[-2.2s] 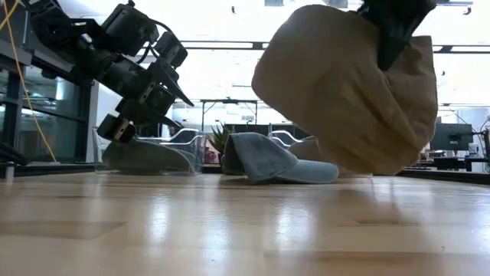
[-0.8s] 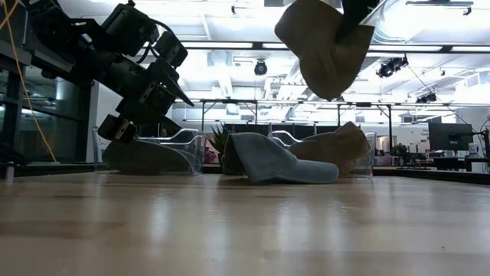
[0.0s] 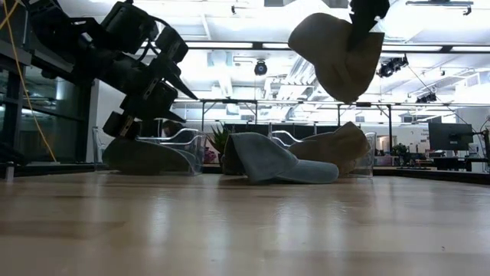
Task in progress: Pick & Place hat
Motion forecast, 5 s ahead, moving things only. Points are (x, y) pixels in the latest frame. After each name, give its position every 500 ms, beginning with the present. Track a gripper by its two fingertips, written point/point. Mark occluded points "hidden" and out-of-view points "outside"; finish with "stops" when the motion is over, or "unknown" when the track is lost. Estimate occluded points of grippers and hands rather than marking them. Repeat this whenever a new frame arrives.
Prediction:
tan baseball cap: (338, 54) (324, 51) (318, 68) (317, 75) (316, 83) (317, 101) (318, 120) (314, 121) (314, 122) (316, 124) (317, 128)
robot's right gripper: (348, 50)/(348, 50) (336, 43)/(336, 43) (330, 62)/(330, 62) (330, 65)/(330, 64) (331, 76)/(330, 76) (327, 94)/(327, 94) (329, 110)/(329, 110) (324, 113)/(324, 113) (324, 115)/(324, 115) (327, 117)/(327, 117) (330, 126)/(330, 126)

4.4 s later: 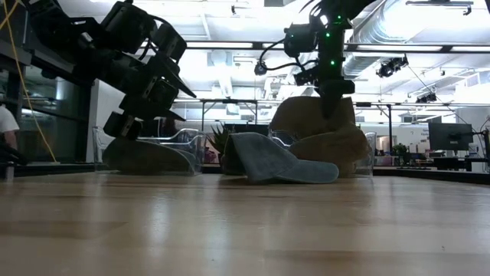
tan baseball cap: (315, 123) (316, 128) (318, 132) (315, 132) (322, 135) stops
robot's right gripper: (327, 117)/(327, 117) (329, 123)/(329, 123) (328, 126)/(328, 126) (324, 125)/(324, 125) (337, 127)/(335, 125) (336, 129)/(333, 126) (336, 113)/(333, 109) (336, 113)/(333, 110) (343, 112)/(339, 113) (349, 99)/(345, 101) (342, 77)/(341, 80)

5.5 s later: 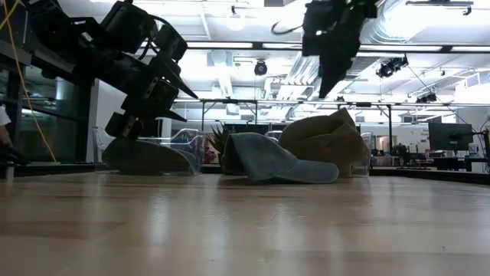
tan baseball cap: (321, 137) (321, 137) (325, 150) (325, 149) (325, 149) (325, 149) (325, 149) (325, 149) (328, 151) (335, 153) (333, 153)
robot's right gripper: (320, 97)/(320, 97) (305, 108)/(305, 108) (319, 130)/(319, 130) (303, 115)/(303, 115) (314, 138)/(314, 138) (327, 156)/(327, 156) (319, 140)/(319, 140) (297, 132)/(297, 132) (298, 155)/(298, 155) (303, 158)/(303, 158) (293, 127)/(293, 127)

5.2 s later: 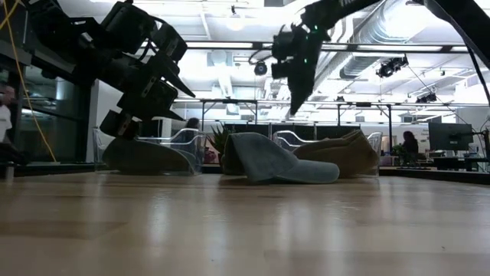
grey baseball cap: (273, 160) (273, 160) (273, 160) (273, 160) (273, 160) (276, 160) (281, 159) (283, 159) (285, 159) (287, 159) (289, 159)
robot's left gripper: (183, 114)/(193, 96) (186, 117)/(196, 99) (191, 123)/(201, 106) (192, 148)/(204, 131) (214, 164)/(240, 131) (232, 172)/(256, 141) (243, 160)/(264, 129) (249, 154)/(267, 125) (244, 159)/(263, 132) (249, 167)/(267, 140) (256, 158)/(265, 141)
robot's right gripper: (292, 114)/(292, 114) (300, 84)/(300, 84) (318, 90)/(318, 90) (338, 89)/(338, 89) (342, 86)/(342, 86) (346, 83)/(346, 83) (345, 83)/(345, 83) (342, 81)/(342, 81) stops

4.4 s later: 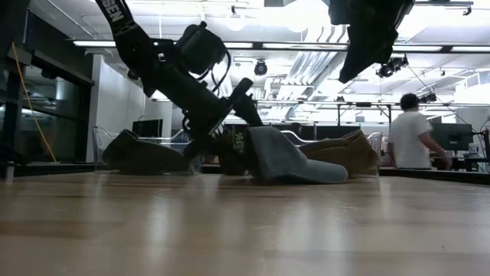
grey baseball cap: (286, 159) (289, 159) (294, 158) (285, 139) (261, 85) (252, 43) (254, 24) (259, 7) (252, 0) stops
robot's left gripper: (248, 163)/(266, 135) (254, 160)/(267, 139) (260, 149)/(261, 149) (269, 117)/(269, 117) (267, 51)/(267, 51) outside outside outside outside outside outside
robot's right gripper: (342, 81)/(342, 81) (341, 81)/(341, 81) (342, 81)/(342, 81) (348, 70)/(348, 70) (354, 33)/(354, 33) (336, 26)/(336, 30) (334, 11)/(336, 24) (317, 1)/(321, 20) (315, 10)/(312, 32) (313, 17)/(308, 39) (303, 22)/(295, 43)

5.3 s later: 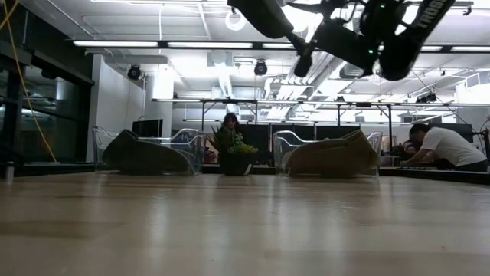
grey baseball cap: (253, 0) (255, 0) (259, 0) (260, 0) (260, 3) (267, 24) (283, 28) (292, 23) (291, 17) (285, 5) (282, 0)
robot's left gripper: outside outside outside outside outside outside outside outside (222, 4)/outside (239, 6)/outside outside
robot's right gripper: (288, 5)/(279, 25) outside/(267, 7) outside outside (278, 8)/(278, 8) (282, 27)/(282, 27) (298, 36)/(298, 36) (308, 21)/(308, 21) (311, 30)/(311, 29) outside outside

